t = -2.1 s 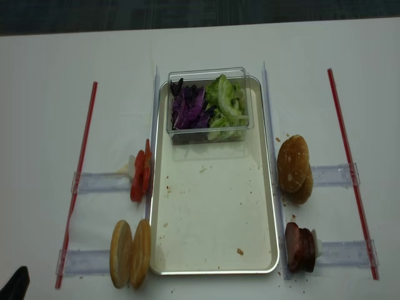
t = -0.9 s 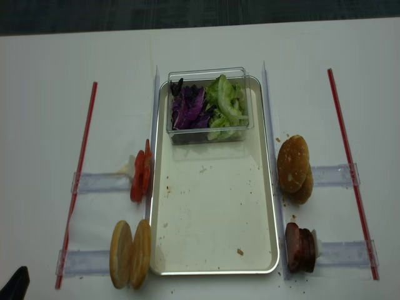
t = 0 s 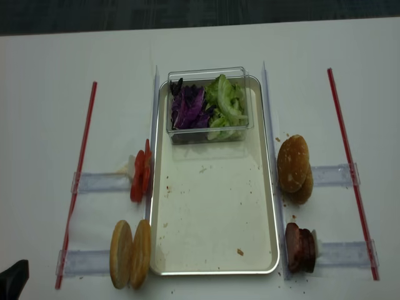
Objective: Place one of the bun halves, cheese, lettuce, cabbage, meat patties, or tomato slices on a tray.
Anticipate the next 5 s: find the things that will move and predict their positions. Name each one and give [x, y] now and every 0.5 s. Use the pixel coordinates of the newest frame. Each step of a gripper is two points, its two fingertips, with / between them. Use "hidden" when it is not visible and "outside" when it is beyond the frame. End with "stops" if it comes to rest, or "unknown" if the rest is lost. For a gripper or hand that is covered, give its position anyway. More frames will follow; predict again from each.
plain bun half: [141, 254] [141, 254] [141, 254] [141, 254] [141, 254] [141, 254] [141, 254] [141, 254] [141, 254] [140, 250] [139, 239]
robot's left gripper: outside/[16, 254] outside/[20, 242] [5, 243]/[38, 239] [16, 246]/[46, 242] [42, 246]/[70, 243] [76, 255]/[102, 255] [109, 248]/[134, 250] [134, 247]/[158, 249] [137, 245]/[160, 246] [135, 248]/[152, 250] [137, 250]/[145, 251]

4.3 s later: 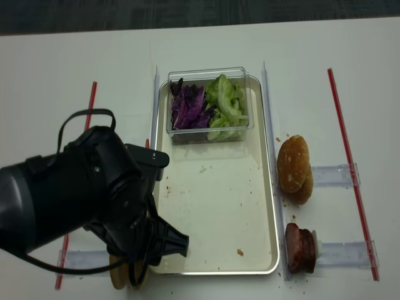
plain bun half: [141, 254] [140, 243] [139, 232] [138, 222] [159, 214] [181, 205] [201, 197] [210, 202] [211, 209] [211, 214] [210, 217]
robot's left gripper: [135, 248]/[158, 250] [137, 249]/[146, 250] [139, 242]/[146, 243] [134, 218]/[142, 219] [157, 200]/[165, 200] [181, 200]/[187, 199] [194, 188]/[199, 185] [206, 198]/[210, 195] [208, 207]/[213, 204] [209, 209]/[213, 206] [204, 212]/[218, 204]

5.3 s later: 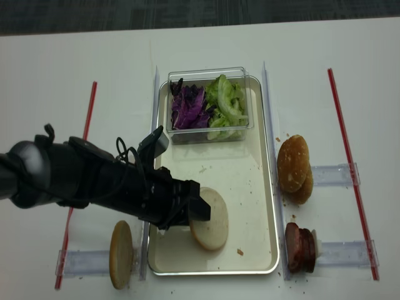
robot's left gripper: [200, 215]/[216, 208] [188, 216]/[205, 211] [183, 207]/[201, 204] [172, 205]/[192, 203] [148, 201]/[168, 201] [127, 181]/[150, 183] [117, 177]/[139, 180] [83, 166]/[105, 169] [29, 160]/[53, 160] [14, 159]/[39, 158] [5, 156]/[31, 154]

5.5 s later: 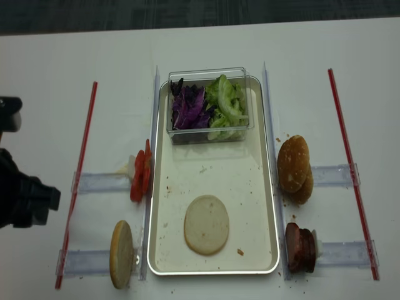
robot's left gripper: [6, 217]/[33, 215] [8, 252]/[35, 250] [8, 270]/[35, 267] outside/[26, 257] outside/[14, 253] outside/[5, 255] outside/[3, 256] outside/[0, 256] stops

